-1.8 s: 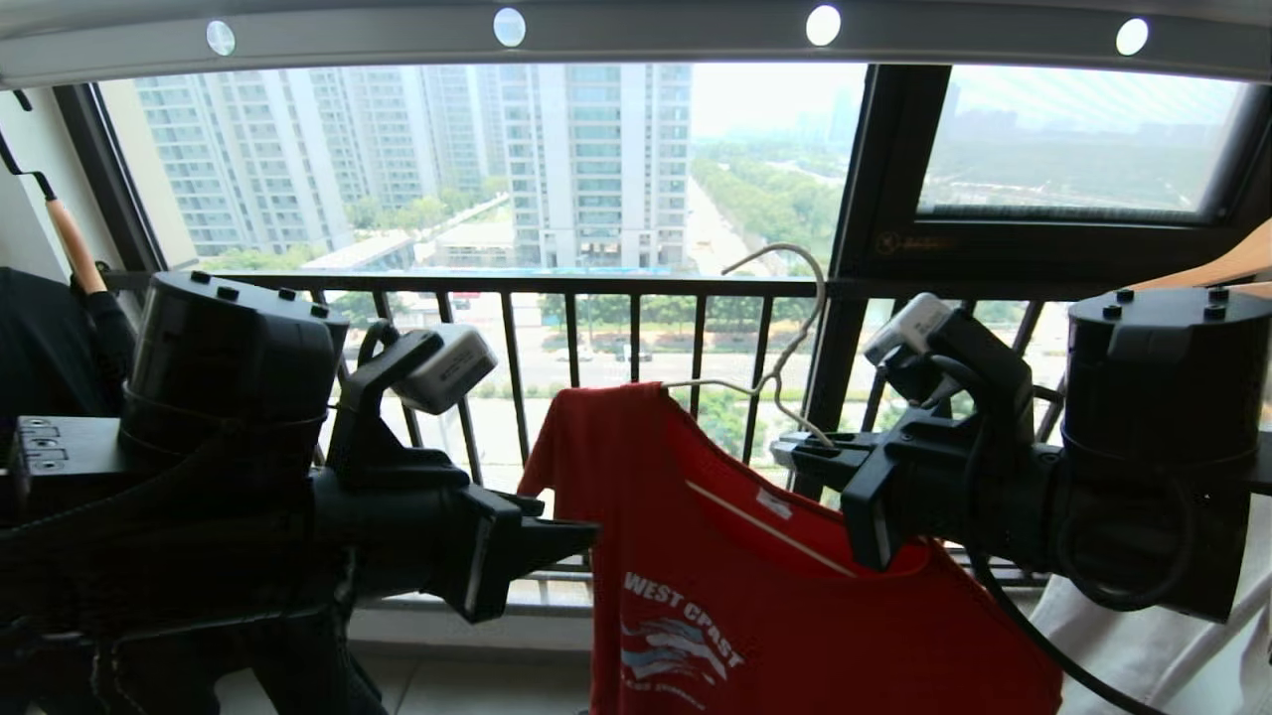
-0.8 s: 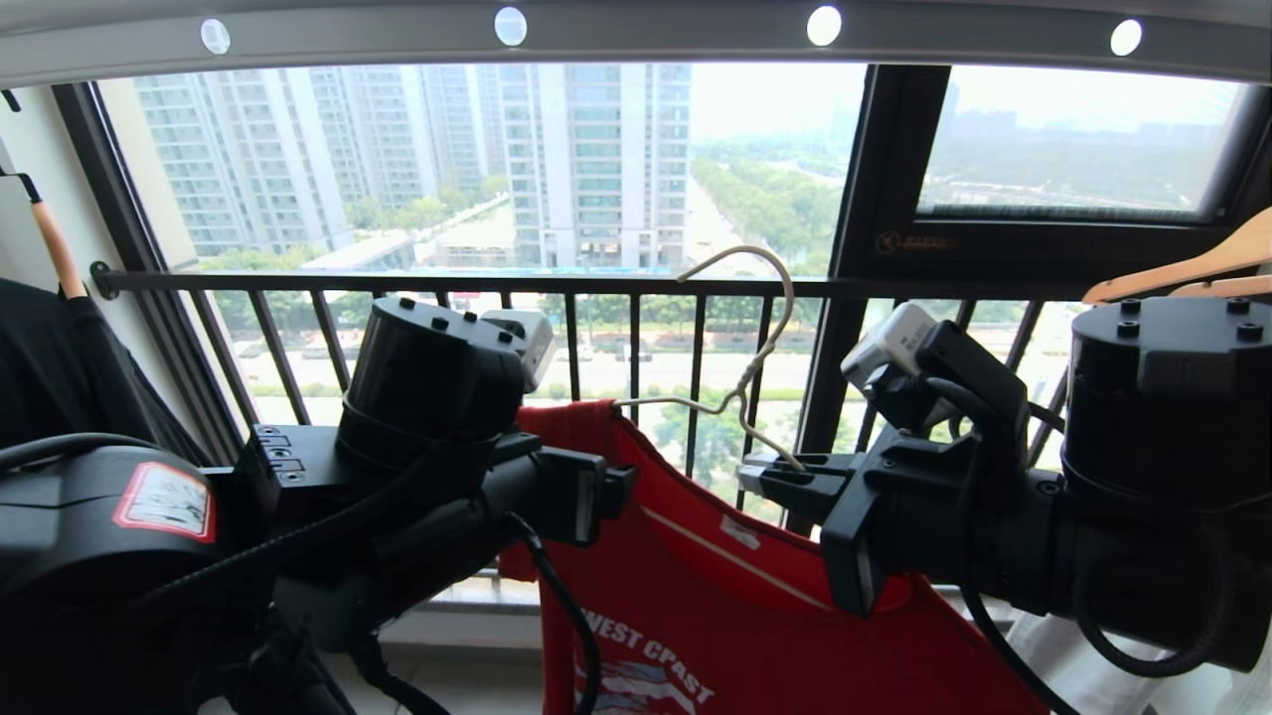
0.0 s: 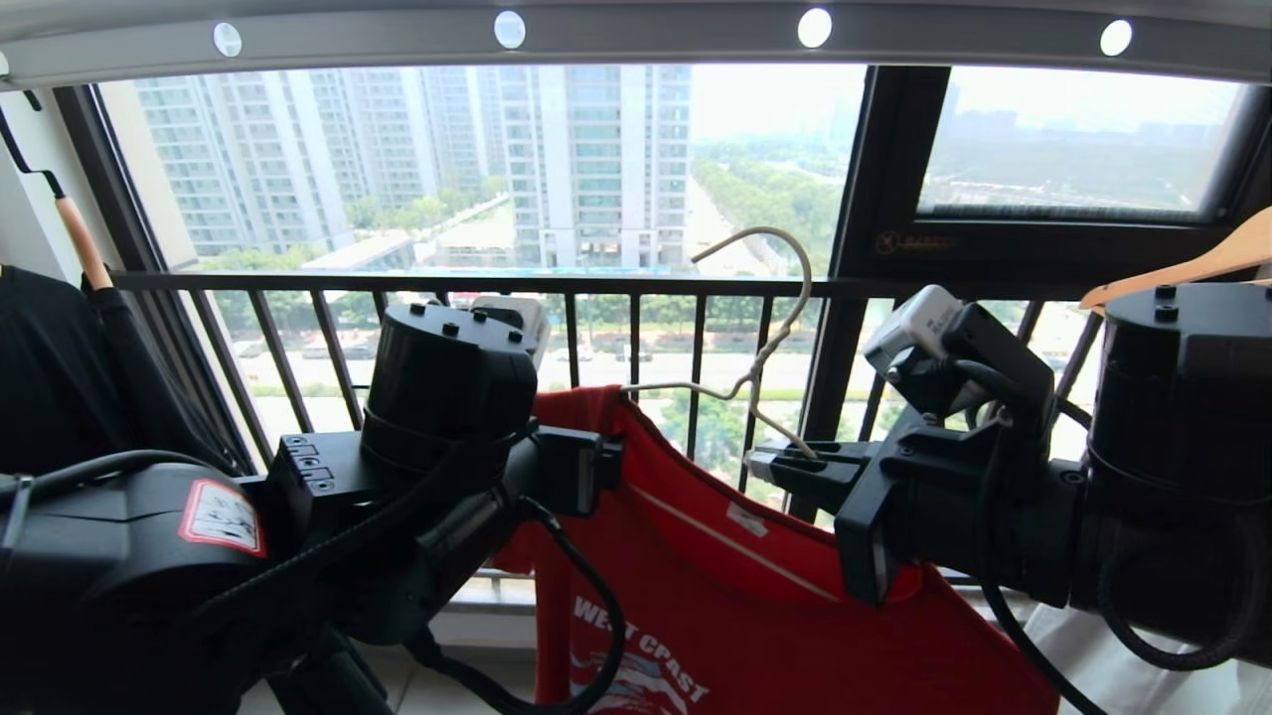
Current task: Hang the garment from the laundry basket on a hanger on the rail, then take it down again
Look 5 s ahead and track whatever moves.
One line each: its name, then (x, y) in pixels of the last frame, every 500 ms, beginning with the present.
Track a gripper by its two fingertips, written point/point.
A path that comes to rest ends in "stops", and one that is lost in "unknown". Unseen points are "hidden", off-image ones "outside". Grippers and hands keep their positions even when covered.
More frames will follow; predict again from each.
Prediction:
red printed T-shirt: (755, 602) (755, 600) (754, 596) (724, 580) (708, 577) (709, 579) (704, 578) (701, 579) (715, 579) (711, 570) (682, 557)
white wire hanger: (751, 463) (757, 455) (757, 450) (749, 439) (744, 435) (740, 435) (737, 432) (736, 430) (732, 414) (724, 397) (714, 395)
robot's left gripper: (508, 419)/(623, 434) (518, 416)/(602, 426) (556, 417)/(560, 417) (527, 380)/(531, 380) (452, 340)/(457, 340) (476, 365)/(479, 365) (454, 369)/(456, 368) (449, 379)/(451, 378) (485, 408)/(486, 407) (485, 407)/(487, 406) (444, 335)/(446, 334)
robot's right gripper: (758, 454)/(763, 450) (765, 445)/(770, 440) (771, 438)/(775, 433) (776, 435)/(781, 431) (776, 438)/(780, 434) (778, 436)/(782, 432) (779, 431)/(784, 427) (780, 429)/(784, 425) (765, 414)/(769, 410) (750, 375)/(755, 372) (749, 395)/(754, 392)

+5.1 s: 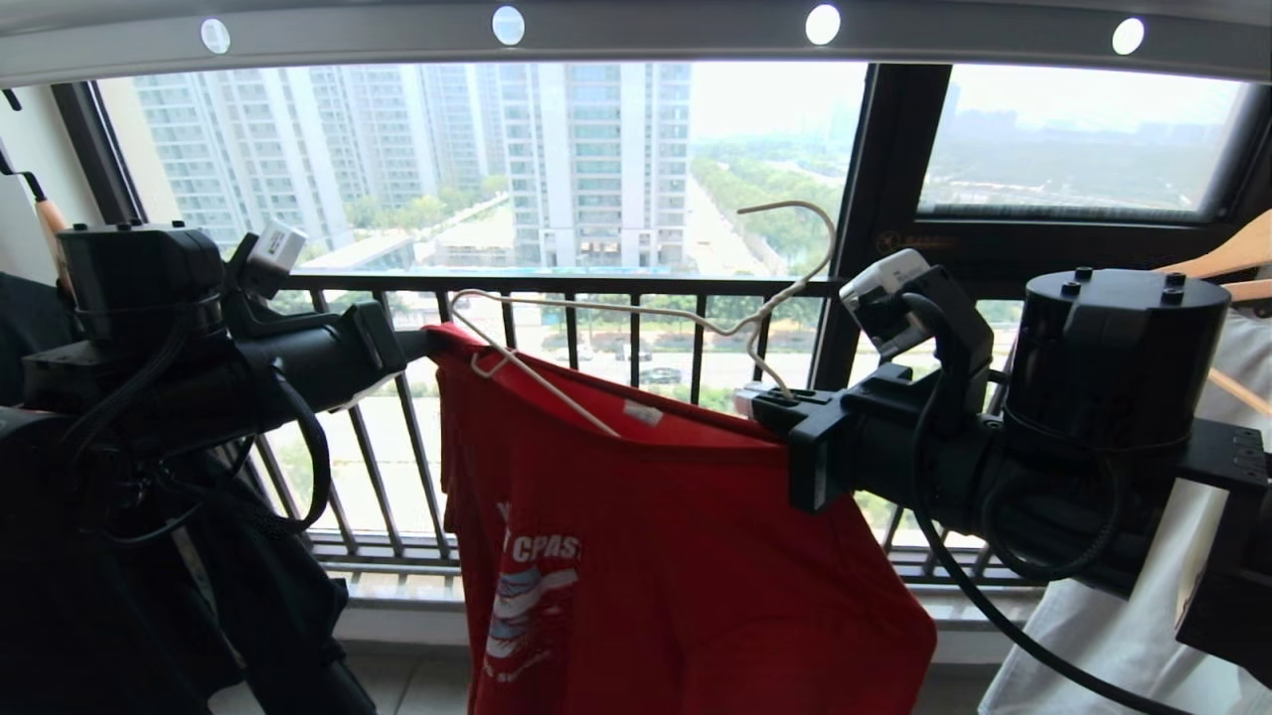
red printed T-shirt: (676, 554) (700, 561) (708, 576) (667, 611) (627, 646) (606, 665) (625, 653) (641, 643) (647, 639) (654, 634) (637, 642)
white wire hanger: (712, 393) (716, 387) (698, 348) (692, 333) (687, 319) (691, 312) (711, 319) (733, 321) (761, 309) (784, 299) (783, 310)
robot's left gripper: (441, 336)/(443, 334) (475, 369)/(477, 367) (529, 409)/(532, 408) (563, 446)/(566, 445) (587, 581)/(590, 583) (613, 599)/(616, 601) (616, 577)/(619, 579) (607, 545)/(611, 546) (641, 543)/(644, 544) (649, 522)/(651, 523) (635, 539)/(638, 541)
robot's right gripper: (749, 396)/(754, 393) (746, 378)/(751, 376) (731, 345)/(736, 343) (721, 322)/(726, 321) (720, 312)/(725, 311) (712, 298)/(717, 298) (722, 326)/(728, 325) (770, 300)/(775, 299) (811, 289)/(816, 288) (816, 287)/(821, 286) (815, 299)/(820, 298)

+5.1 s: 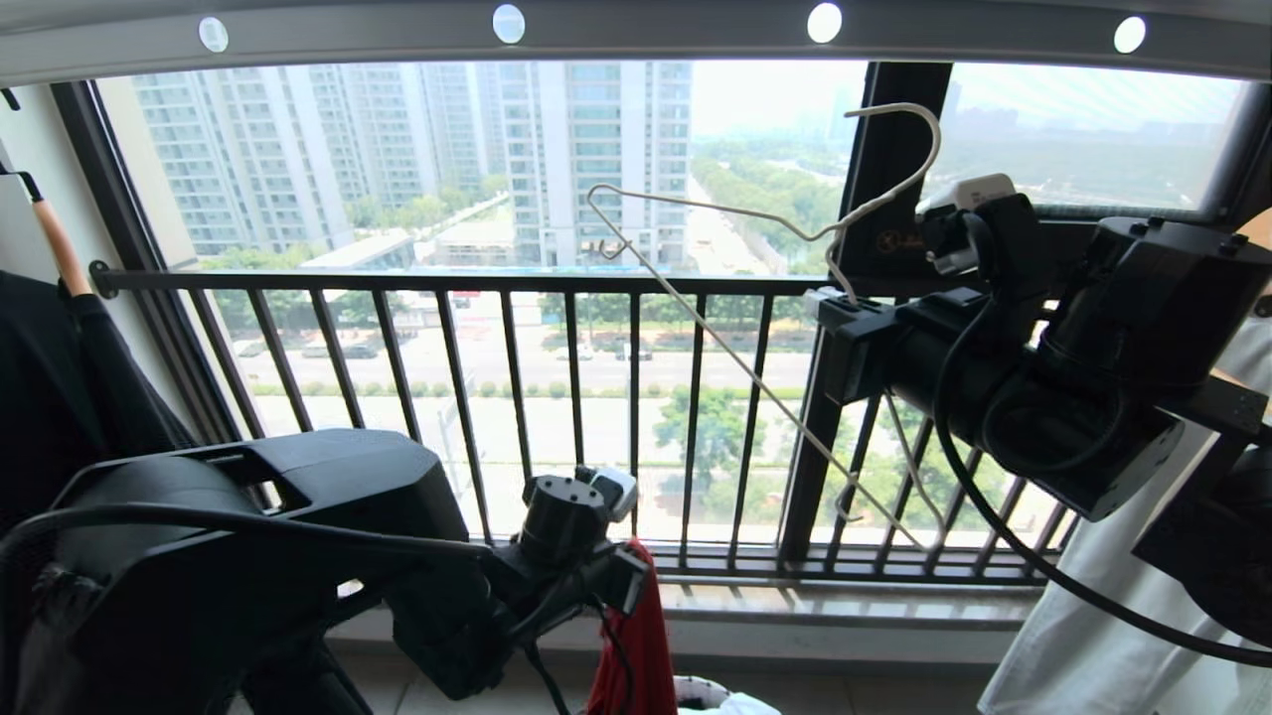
red printed T-shirt: (634, 643) (636, 647) (646, 675) (655, 695) stops
white wire hanger: (783, 312) (783, 312) (783, 312) (782, 314) (780, 323) (778, 333) (775, 319) (793, 275) (799, 261) (801, 255) (803, 249)
robot's left gripper: (634, 542)/(636, 544) (636, 551)/(639, 552) (627, 544)/(651, 556) (607, 537)/(659, 568) (601, 522)/(613, 530) (533, 433)/(537, 435) (457, 379)/(461, 381) (393, 332)/(397, 334) (363, 305)/(368, 307) (343, 290)/(348, 292) (314, 267)/(319, 268)
robot's right gripper: (815, 299)/(820, 297) (815, 298)/(820, 297) (815, 297)/(820, 295) (815, 298)/(820, 296) (814, 312)/(819, 310) (812, 322)/(818, 319) (805, 307)/(811, 304) (824, 267)/(830, 264) (829, 230)/(836, 227) (836, 232)/(843, 229) (831, 221)/(838, 218)

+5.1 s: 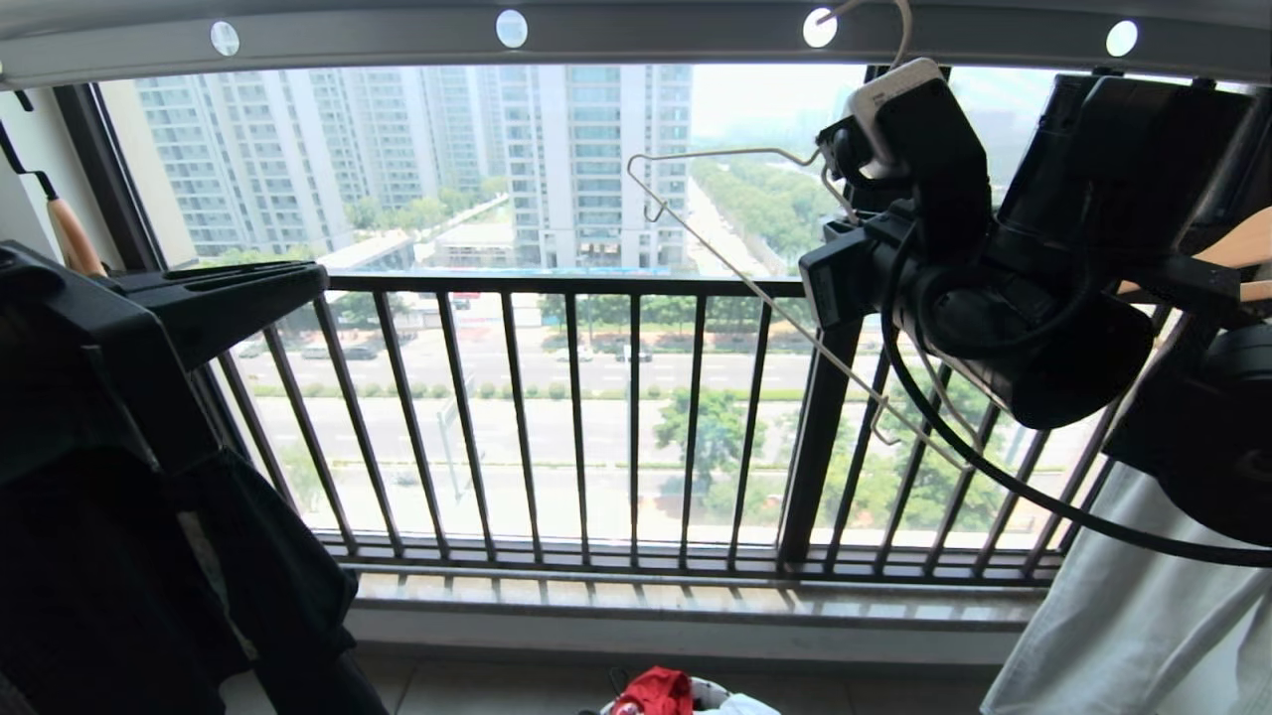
white wire hanger: (803, 248) (806, 255) (815, 261) (822, 263) (819, 265) (815, 268) (825, 270) stops
robot's left gripper: (311, 265)/(316, 266) (291, 251)/(296, 253) (280, 244)/(286, 246) (277, 243)/(282, 245) (278, 243)/(283, 245) (283, 248)/(288, 249) (329, 287)/(335, 289) (255, 364)/(261, 365) outside outside outside
robot's right gripper: (830, 222)/(837, 219) (822, 238)/(828, 235) (821, 232)/(827, 228) (821, 238)/(827, 234) (802, 253)/(853, 215) (831, 263)/(937, 188) (1032, 231)/(1148, 163) outside outside outside outside

